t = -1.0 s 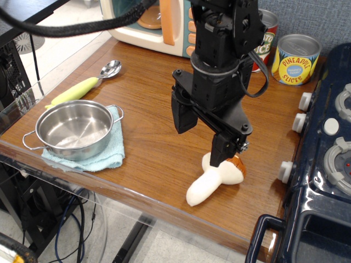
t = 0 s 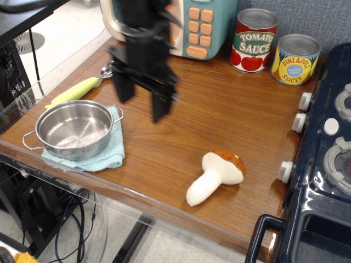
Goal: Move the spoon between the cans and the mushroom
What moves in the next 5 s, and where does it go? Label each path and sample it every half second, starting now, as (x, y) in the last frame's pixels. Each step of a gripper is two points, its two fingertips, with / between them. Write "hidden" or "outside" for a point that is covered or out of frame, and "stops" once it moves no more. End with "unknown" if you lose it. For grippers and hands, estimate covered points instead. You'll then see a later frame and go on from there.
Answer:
spoon with yellow-green handle: (85, 86) (85, 86) (85, 86) (85, 86) (85, 86) (82, 85) (77, 81) (106, 55) (182, 66) (226, 87) (244, 99)
black robot gripper: (124, 102)/(158, 122) (73, 80)/(104, 95) (52, 75)/(80, 90) (60, 83)/(86, 97) (65, 91)/(88, 101) (66, 93)/(80, 100) (63, 87)/(77, 93) (94, 65)/(115, 67) (173, 84)/(196, 81) (217, 104)/(239, 102) (235, 116)/(256, 115)

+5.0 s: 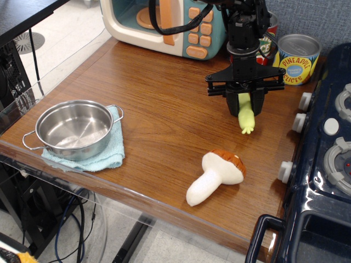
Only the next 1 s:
black robot gripper: (235, 116)/(256, 115) (230, 116)/(259, 115) (220, 116)/(262, 116)

